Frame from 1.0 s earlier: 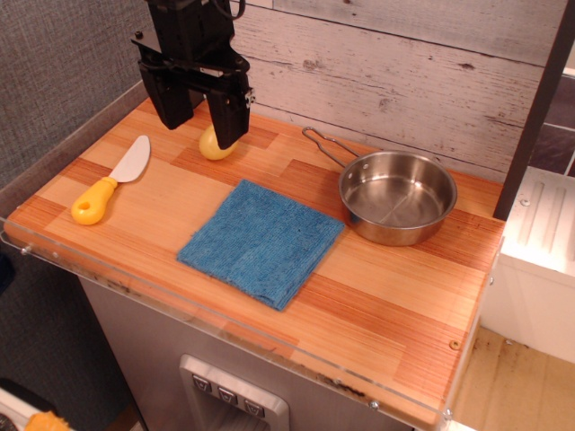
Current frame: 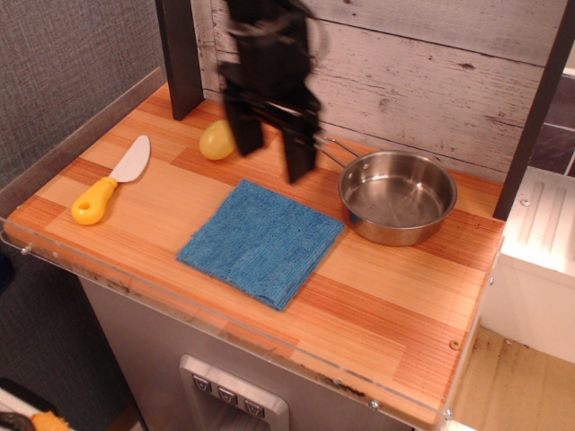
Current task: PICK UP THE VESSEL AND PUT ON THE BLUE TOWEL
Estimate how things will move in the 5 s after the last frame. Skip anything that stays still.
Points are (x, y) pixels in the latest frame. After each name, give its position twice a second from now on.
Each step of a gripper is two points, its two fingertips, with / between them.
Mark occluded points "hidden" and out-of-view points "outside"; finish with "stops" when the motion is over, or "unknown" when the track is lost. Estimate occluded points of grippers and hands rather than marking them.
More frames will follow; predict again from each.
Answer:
small steel pan: (394, 195) (394, 195) (394, 195) (393, 189) (391, 183) (358, 166) (305, 142) (269, 163) (243, 215) (235, 223) (239, 230)
black robot gripper: (253, 151)/(296, 179) (350, 176)/(387, 209) (401, 204)/(432, 242) (404, 211)/(424, 237) (407, 217)/(416, 231) (383, 202)/(389, 211) (340, 173)/(348, 180) (310, 189)/(319, 197) (287, 236)/(297, 245) (275, 244)/(286, 253) (278, 248)/(296, 261)

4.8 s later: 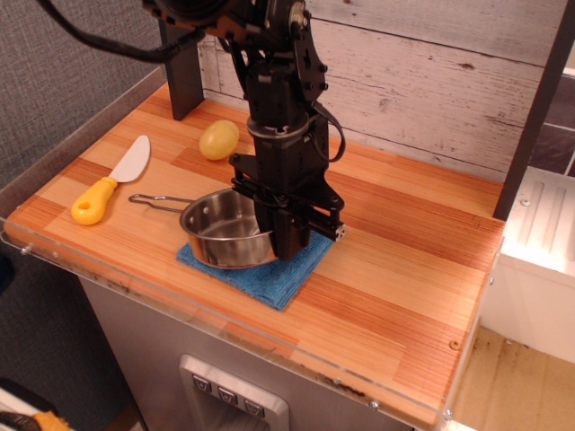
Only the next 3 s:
small steel pan: (236, 227) (244, 233) stops
black robot gripper: (277, 249)/(287, 258) (280, 246)/(310, 266) (261, 208)/(302, 236) (238, 176)/(284, 210) (231, 172)/(279, 205) (228, 173)/(277, 204) (226, 172)/(275, 206)

